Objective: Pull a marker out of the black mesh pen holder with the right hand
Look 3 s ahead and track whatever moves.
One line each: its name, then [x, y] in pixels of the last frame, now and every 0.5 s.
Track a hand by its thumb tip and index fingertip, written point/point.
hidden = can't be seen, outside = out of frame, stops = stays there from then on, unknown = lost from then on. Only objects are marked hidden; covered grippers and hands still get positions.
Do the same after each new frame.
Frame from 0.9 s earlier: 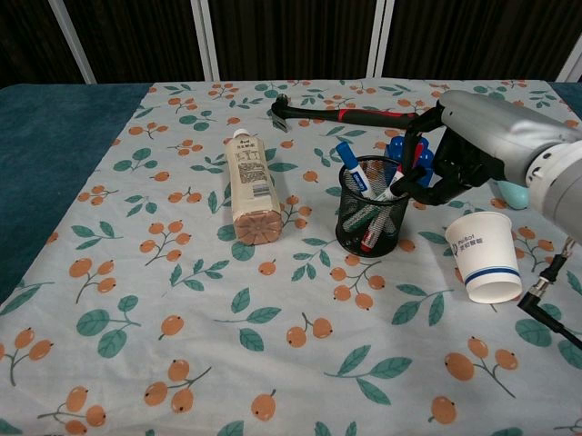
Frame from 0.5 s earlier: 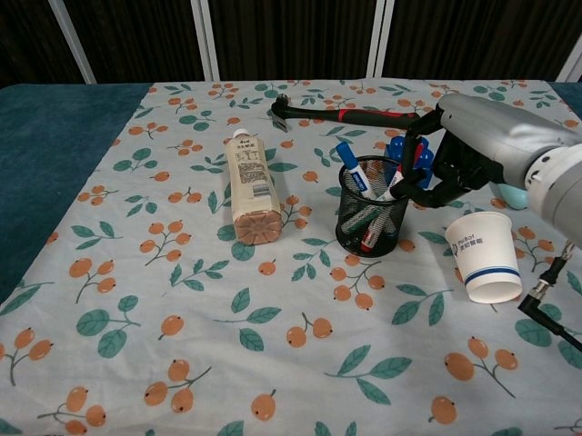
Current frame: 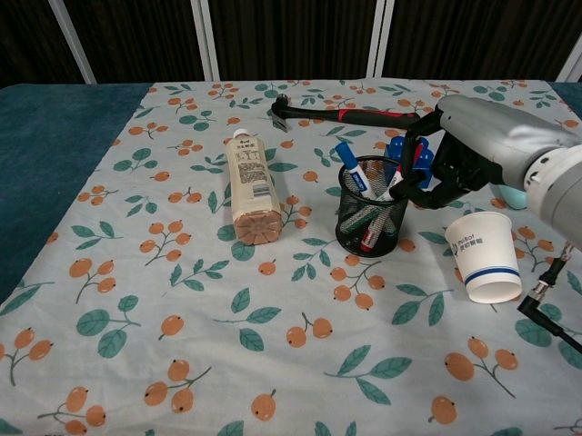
green-labelled marker with black cap: [382, 200] [390, 174] [429, 84] [492, 116] [518, 188] [534, 233] [535, 236]
blue-capped marker: [366, 187] [369, 186] [381, 181] [375, 183] stops
right robot hand: [393, 193]/[406, 176] [405, 163]/[417, 146] [455, 63]/[468, 46] [515, 86]/[528, 67] [538, 105]/[561, 75] [552, 116]/[580, 80] outside

